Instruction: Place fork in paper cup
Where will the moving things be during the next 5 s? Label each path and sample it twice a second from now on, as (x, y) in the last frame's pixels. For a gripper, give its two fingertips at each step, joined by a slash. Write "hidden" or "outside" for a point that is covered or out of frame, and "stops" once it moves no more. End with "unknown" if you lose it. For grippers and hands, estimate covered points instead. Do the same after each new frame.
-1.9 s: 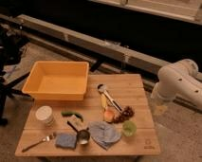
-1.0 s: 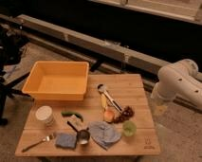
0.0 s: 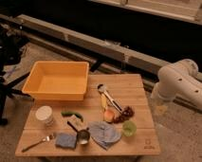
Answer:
robot's right gripper: (154, 114)/(150, 95) (154, 114)/(150, 95) (154, 114)/(150, 95) (152, 116)/(146, 96) (133, 123)/(123, 101) (109, 132)/(94, 111) (99, 139)/(82, 120) (99, 139)/(82, 120) (86, 130)/(68, 114) (65, 132)/(45, 120) (48, 141)/(27, 133)

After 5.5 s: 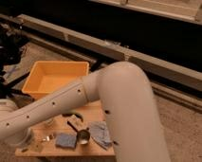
metal fork: (40, 142) (40, 142) (40, 142) (40, 142) (40, 142) (40, 142) (40, 143) (41, 144) (40, 142) (42, 136) (40, 128)
robot's right gripper: (41, 150)/(21, 143) (39, 152)/(20, 146) (39, 151)/(22, 144) (40, 150)/(24, 142) (44, 145)/(32, 134) (46, 147)/(34, 135) (45, 146)/(35, 136) (41, 142)/(40, 141) (42, 139)/(41, 138) (45, 133)/(44, 132) (45, 124)/(43, 123)

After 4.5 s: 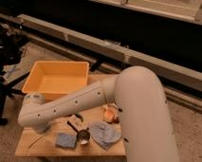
metal fork: (42, 136) (40, 128) (33, 128) (26, 131) (23, 128) (24, 122) (30, 120) (37, 119) (41, 116) (45, 114) (47, 113)
white paper cup: (45, 116) (45, 116) (45, 116) (45, 116) (45, 116) (45, 116) (45, 116) (46, 116) (50, 116) (54, 117) (56, 117)
robot's right gripper: (45, 133)/(44, 132) (45, 124)/(43, 123) (35, 125)/(34, 124) (24, 131)/(22, 130) (21, 127)/(19, 126) (20, 121)/(19, 120) (27, 119)/(26, 118) (36, 121)/(29, 115) (43, 116)/(26, 102) (47, 113)/(29, 98) (50, 116)/(31, 101)

